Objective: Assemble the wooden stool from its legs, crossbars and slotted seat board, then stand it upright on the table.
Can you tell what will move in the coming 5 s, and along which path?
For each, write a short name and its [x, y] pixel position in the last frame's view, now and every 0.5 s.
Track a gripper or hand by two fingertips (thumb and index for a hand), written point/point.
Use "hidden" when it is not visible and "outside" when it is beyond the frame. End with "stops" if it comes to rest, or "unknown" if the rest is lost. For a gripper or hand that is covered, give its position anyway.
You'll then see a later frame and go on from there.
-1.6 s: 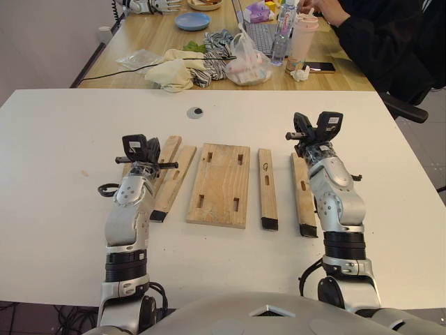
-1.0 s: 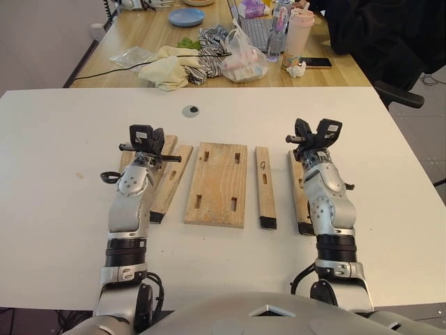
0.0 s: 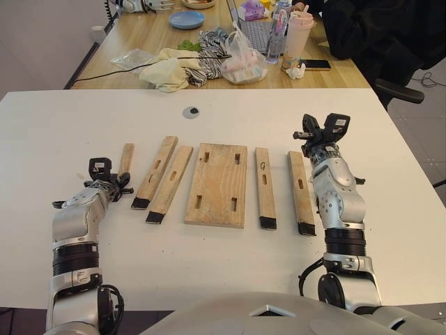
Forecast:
short wooden crossbar: [125, 163] [174, 145] [222, 128] [262, 130] [296, 144] [325, 156] [327, 160] [325, 168] [316, 169] [306, 154] [302, 151]
wooden crossbar with black mark: hidden hidden [322, 185] [322, 185] [322, 185] [322, 185] [322, 185] [322, 185] [324, 184] [329, 180] [331, 177]
black-tipped wooden leg: [302, 193] [302, 193] [302, 193] [302, 193] [302, 193] [303, 192] [306, 191] [308, 190] [306, 181] [298, 167] [295, 167]
left gripper: [115, 175]/[128, 174] [161, 158]/[173, 161] [207, 141]/[217, 148] [201, 135]/[209, 142] [160, 137]/[167, 140] [128, 138]/[134, 137] [131, 135]/[137, 134] [131, 131]/[137, 130] [135, 134]/[140, 134] [145, 138]/[150, 138] [188, 128]/[194, 127]
right gripper: [305, 115]/[314, 118] [282, 109]/[291, 110] [259, 103]/[269, 103] [271, 110]/[280, 110] [305, 127]/[314, 126] [333, 141]/[342, 140] [335, 145]/[345, 147] [330, 159]/[342, 162] [317, 168]/[330, 169] [307, 155]/[320, 149] [302, 151]/[314, 142]

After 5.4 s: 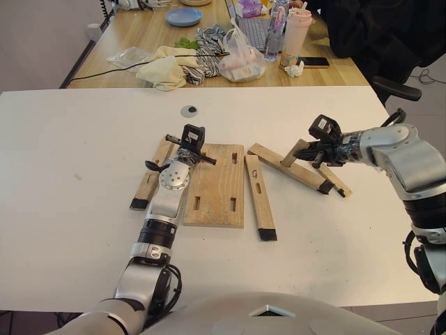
short wooden crossbar: [295, 154] [296, 151] [298, 152] [305, 115] [300, 67] [290, 94] [239, 98] [212, 133] [210, 157] [210, 160] [199, 167]
black-tipped wooden leg: [291, 168] [291, 168] [292, 169] [279, 134] [240, 97] [231, 121] [184, 112] [169, 138] [174, 158] [172, 158] [156, 167]
left gripper: [197, 130]/[202, 131] [192, 130]/[198, 131] [195, 124]/[200, 125] [206, 107]/[215, 106] [202, 78]/[207, 76] [215, 79]/[211, 80] [172, 73]/[169, 74] [161, 104]/[163, 107] [169, 126]/[174, 133] [170, 129]/[174, 141] [150, 147]/[150, 166]
right gripper: [293, 155]/[305, 143] [300, 165]/[310, 149] [298, 178]/[309, 165] [289, 154]/[303, 145] [263, 139]/[275, 123] [258, 163]/[266, 144] [259, 163]/[264, 151] [274, 156]/[278, 150] [280, 155]/[284, 153] [277, 160]/[282, 157] [274, 166]/[278, 163]

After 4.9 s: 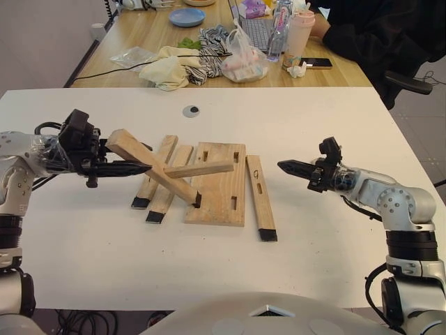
short wooden crossbar: [199, 169] [198, 160] [196, 150] [207, 150] [224, 158] [228, 160] [230, 160] [232, 162] [238, 165] stops
black-tipped wooden leg: [156, 169] [157, 161] [158, 154] [169, 147] [183, 148] [187, 152] [189, 155] [193, 155] [199, 154] stops
black-tipped wooden leg marked 9: [261, 198] [266, 196] [270, 195] [272, 195] [271, 196] [271, 198] [272, 199] [273, 199] [277, 200] stops
slotted wooden seat board: [218, 184] [220, 176] [222, 168] [224, 165] [227, 170] [230, 171] [232, 170] [235, 169] [242, 167] stops
left gripper: [151, 148]/[152, 167] [145, 144]/[143, 162] [138, 140]/[135, 157] [151, 134]/[149, 150] [172, 134]/[172, 150] [177, 141]/[177, 155] [180, 142]/[179, 153] [185, 140]/[181, 148] [193, 144]/[191, 151] [180, 156]/[182, 163] [162, 170]/[170, 175]
right gripper: [277, 164]/[282, 161] [260, 172]/[265, 169] [243, 180]/[248, 176] [233, 184]/[238, 181] [229, 187]/[234, 184] [232, 195]/[237, 191] [233, 201]/[237, 196] [230, 201]/[234, 197] [230, 198]/[234, 195] [233, 192]/[237, 189] [237, 185]/[241, 182]
human hand on the left: outside outside [321, 3]/[328, 3] [324, 9]/[330, 12] [323, 18]/[327, 25] [319, 10]/[323, 12] [318, 5]/[323, 2] [318, 6]/[324, 2] [317, 5]/[323, 1] [313, 5]/[315, 3] [308, 6]/[306, 6]
human hand on the right: [310, 15]/[302, 21] [309, 17]/[300, 23] [308, 19]/[299, 24] [308, 21]/[299, 26] [309, 22]/[300, 27] [310, 24]/[300, 29] [310, 27]/[301, 32] [309, 27]/[300, 32] [310, 25]/[301, 30] [310, 21]/[301, 26] [309, 17]/[301, 22]

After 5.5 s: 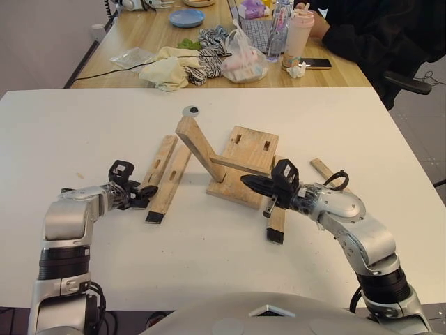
short wooden crossbar: [240, 166] [240, 166] [240, 166] [240, 166] [240, 166] [240, 166] [240, 166] [240, 166] [238, 165] [235, 161] [233, 160]
black-tipped wooden leg: [155, 172] [146, 167] hidden hidden hidden [292, 110] [291, 129] [291, 147] [289, 158] [284, 155] [282, 152]
slotted wooden seat board: [245, 167] [245, 167] [245, 167] [245, 167] [245, 167] [245, 167] [245, 167] [245, 167] [243, 166] [237, 163] [233, 161]
left gripper: [143, 184]/[157, 188] [135, 180]/[148, 185] [201, 0]/[206, 0] [197, 10]/[202, 13] [192, 20]/[197, 27] [187, 31]/[193, 40] [192, 55]/[198, 64] [197, 79]/[204, 87] [199, 94]/[206, 101] [198, 94]/[205, 101] [210, 101]/[215, 115]
right gripper: [240, 179]/[245, 175] [255, 143]/[260, 140] [296, 0]/[307, 0] [301, 28]/[310, 25] [306, 56]/[313, 49] [311, 84]/[316, 74] [304, 111]/[309, 97] [297, 137]/[301, 120] [290, 156]/[294, 136] [287, 155]/[289, 135] [286, 153]/[286, 133]
human hand on the right: [309, 13]/[300, 18] [309, 13]/[300, 19] [308, 11]/[300, 17] [308, 12]/[300, 18] [308, 13]/[300, 19] [308, 14]/[300, 20] [307, 18]/[299, 23] [306, 22]/[298, 27] [304, 26]/[295, 31] [303, 25]/[294, 30] [304, 22]/[294, 27]

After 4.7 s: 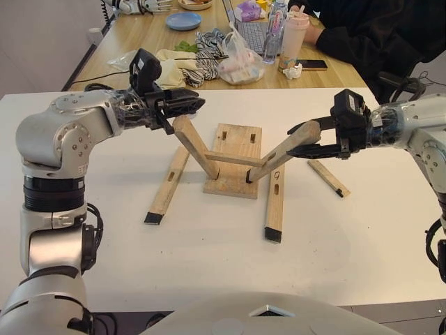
short wooden crossbar: [234, 159] [232, 161] [224, 161] [217, 157] [215, 150] [213, 152] [208, 155] [210, 154] [213, 152] [210, 150] [197, 142]
black-tipped wooden leg: [197, 148] [193, 152] [184, 155] [178, 155] [176, 152] [176, 155] [174, 156] [174, 151] [174, 147] [182, 153] [192, 163]
black-tipped wooden leg: [283, 152] [282, 151] [272, 147] [264, 144] [259, 142] [254, 143] [246, 146] [248, 145] [250, 144] [235, 135] [193, 116]
black-tipped wooden leg marked 9: [277, 200] [277, 200] [277, 200] [277, 200] [277, 200] [277, 200] [277, 200] [277, 200] [277, 200] [281, 200] [289, 202]
slotted wooden seat board: [235, 161] [232, 161] [223, 162] [217, 162] [213, 161] [211, 162] [209, 162] [211, 160] [214, 158] [221, 164] [233, 173]
left gripper: [199, 94]/[205, 101] [217, 105]/[222, 124] [232, 138]/[233, 155] [234, 148]/[236, 164] [236, 138]/[240, 151] [234, 142]/[238, 155] [220, 143]/[223, 157] [174, 116]/[179, 124] [128, 89]/[135, 91] [182, 130]/[188, 133] [185, 115]/[190, 121]
right gripper: [286, 153]/[287, 133] [286, 154]/[286, 133] [277, 148]/[275, 128] [269, 144]/[266, 125] [263, 142]/[260, 123] [257, 143]/[254, 125] [250, 139]/[248, 121] [276, 96]/[278, 85] [302, 52]/[308, 50] [246, 153]/[252, 148] [222, 177]/[226, 172]
human hand on the right: [303, 23]/[294, 28] [304, 22]/[295, 27] [304, 21]/[295, 26] [304, 21]/[295, 26] [305, 21]/[295, 26] [301, 24]/[292, 29] [300, 24]/[291, 29] [305, 20]/[296, 25] stops

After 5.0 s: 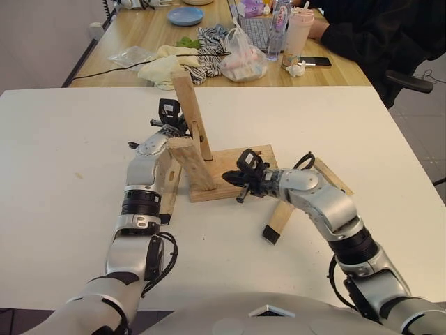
short wooden crossbar: [197, 142] [191, 147] [185, 152] [187, 149] [205, 132] [244, 111] stops
wooden crossbar with black mark: [332, 177] hidden hidden hidden hidden hidden [332, 177] [329, 179] [318, 75] [259, 64] [252, 70]
black-tipped wooden leg: [192, 163] [180, 167] [168, 171] [164, 164] [177, 137] [215, 103] stops
black-tipped wooden leg: [193, 116] [192, 119] [191, 122] [200, 121] [228, 112] [275, 104] stops
black-tipped wooden leg: [171, 185] [164, 188] [158, 190] [154, 192] stops
slotted wooden seat board: [233, 173] [229, 181] [226, 188] [225, 191] [230, 186] [240, 171] stops
left gripper: [185, 115]/[190, 121] [172, 130]/[176, 136] [158, 146]/[163, 152] [166, 168]/[170, 174] [200, 190]/[203, 194] [211, 165]/[214, 170] [180, 148]/[185, 151] [194, 110]/[199, 112] [226, 96]/[242, 96] [247, 54]/[268, 53] [241, 53]/[255, 51]
right gripper: [222, 177]/[226, 172] [236, 173]/[240, 169] [249, 170]/[254, 165] [259, 171]/[264, 167] [262, 177]/[267, 173] [268, 175]/[272, 170] [337, 180]/[351, 172] [336, 196]/[345, 188] [323, 111]/[338, 102] [268, 110]/[284, 96] [262, 114]/[277, 101]

